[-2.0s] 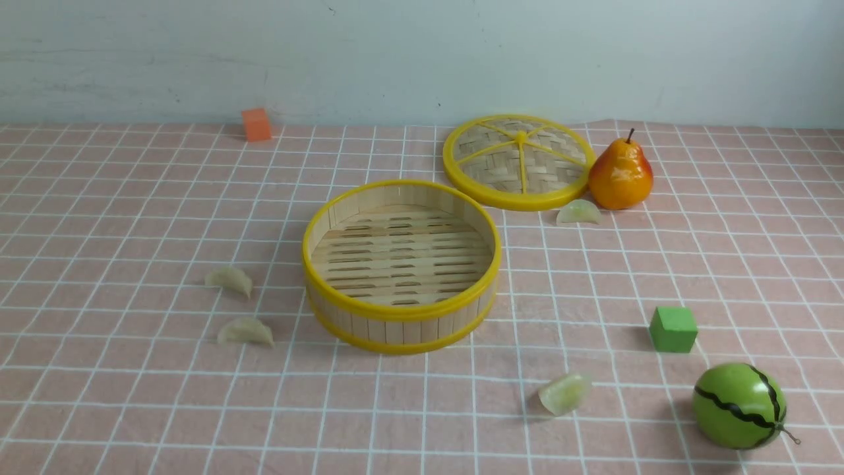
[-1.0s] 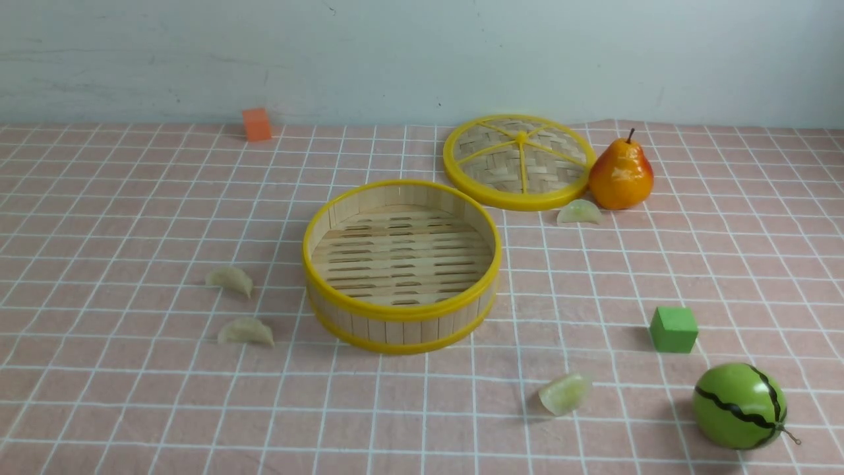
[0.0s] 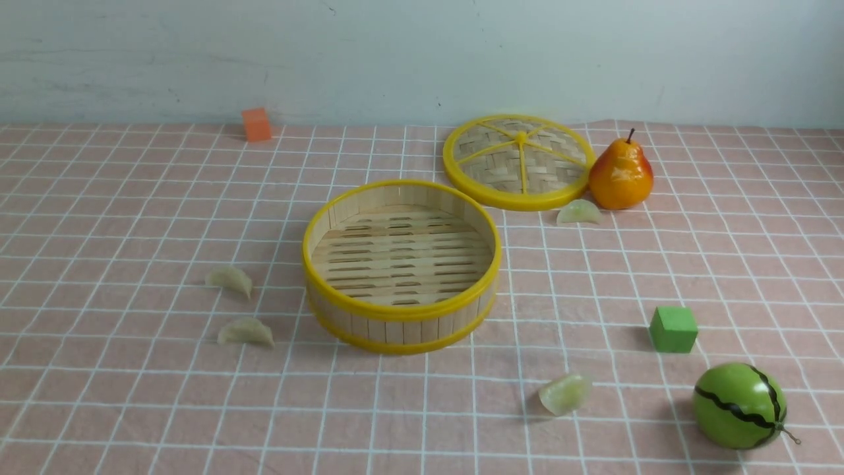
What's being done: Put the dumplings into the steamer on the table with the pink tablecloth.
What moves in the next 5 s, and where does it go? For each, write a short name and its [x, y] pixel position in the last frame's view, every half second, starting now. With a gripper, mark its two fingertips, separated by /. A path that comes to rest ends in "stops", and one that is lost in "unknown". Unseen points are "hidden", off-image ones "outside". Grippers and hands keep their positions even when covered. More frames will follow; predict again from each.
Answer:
white dumpling: [229, 280] [229, 280] [229, 280] [231, 279] [311, 236] [366, 228] [367, 232] [367, 231] [367, 231] [367, 231] hidden
white dumpling: [245, 331] [245, 331] [245, 331] [245, 331] [245, 331] [245, 331] [245, 331] [245, 331] [243, 334] [349, 246] [365, 268]
robot's left gripper: outside [180, 272]/[180, 272] [208, 252]/[246, 240] [230, 284]/[262, 274] [310, 182]/[329, 181] [357, 239]/[399, 240] [241, 255]/[294, 260] [237, 337]/[284, 319] [240, 337]/[268, 327] [334, 215]/[354, 213] [359, 274]/[402, 280]
robot's right gripper: outside [810, 395]/[812, 394] [724, 398]/[726, 398] [718, 395]/[721, 393] [715, 392]/[718, 390] [704, 403]/[709, 401] [704, 404]/[709, 401] [699, 403]/[707, 401] [689, 408]/[698, 405] [682, 414]/[692, 411] [676, 436]/[687, 432]

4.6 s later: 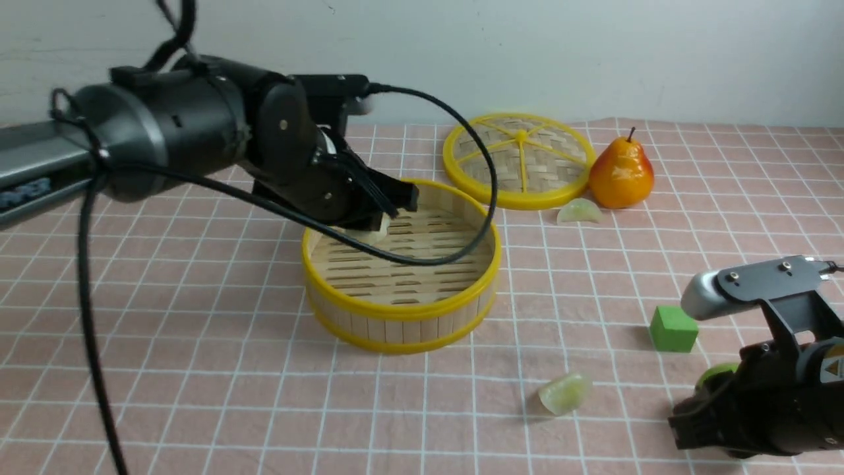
white dumpling: [376, 224] [363, 278] stops
pale green dumpling: [579, 212] [579, 212] [579, 212] [579, 212] [564, 212] [580, 172] [504, 205] [429, 237] stops
pale green dumpling: [563, 393] [563, 393] [563, 393] [563, 393] [563, 393] [563, 393] [563, 393] [563, 393] [562, 393] [557, 391] [544, 384]
robot's left gripper: [362, 216]/[381, 216] [353, 256]/[404, 263] [287, 187]/[295, 188] [144, 404]/[144, 404] [173, 362]/[173, 362] [173, 361]/[173, 361] [182, 366]/[182, 366] [182, 382]/[182, 382] [200, 391]/[200, 391] [206, 382]/[208, 382] [206, 382]/[208, 382]
robot's right gripper: [677, 420]/[687, 417] [672, 428]/[684, 424] [607, 243]/[646, 238] [569, 206]/[602, 196] [566, 227]/[575, 224] [580, 181]/[589, 178] [440, 210]/[448, 205] [441, 194]/[480, 166] [577, 391]/[615, 367] [531, 399]/[569, 382] [565, 405]/[566, 405]

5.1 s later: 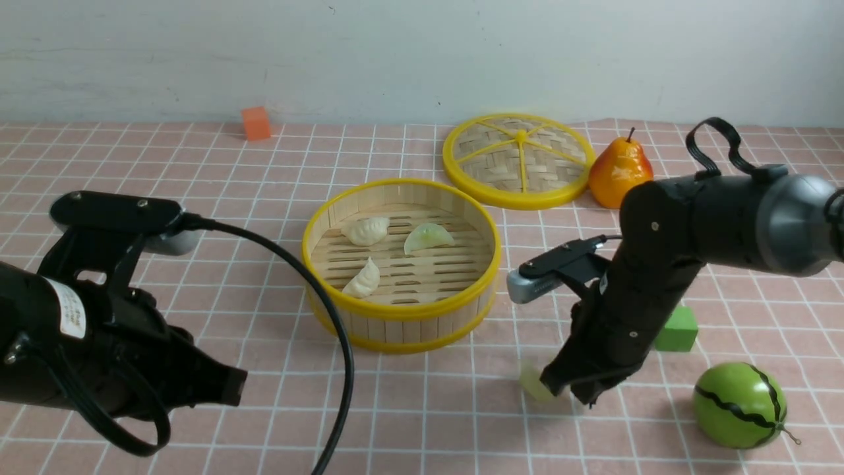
pale green dumpling: [542, 383] [536, 382] hidden hidden hidden [413, 259] stops
robot's left gripper: [205, 382]/[208, 383] [205, 382]/[209, 382] [206, 380]/[210, 380] [202, 388]/[206, 389] [197, 407]/[201, 408] [163, 321]/[170, 321] outside/[6, 349] [43, 464]/[53, 468] outside stops
robot's right gripper: [576, 397]/[576, 397] [532, 371]/[553, 357] [506, 414]/[521, 374] [498, 325]/[504, 304] [401, 271]/[416, 255] [401, 94]/[440, 58] [669, 301]/[669, 300] [807, 413]/[810, 412] outside outside outside

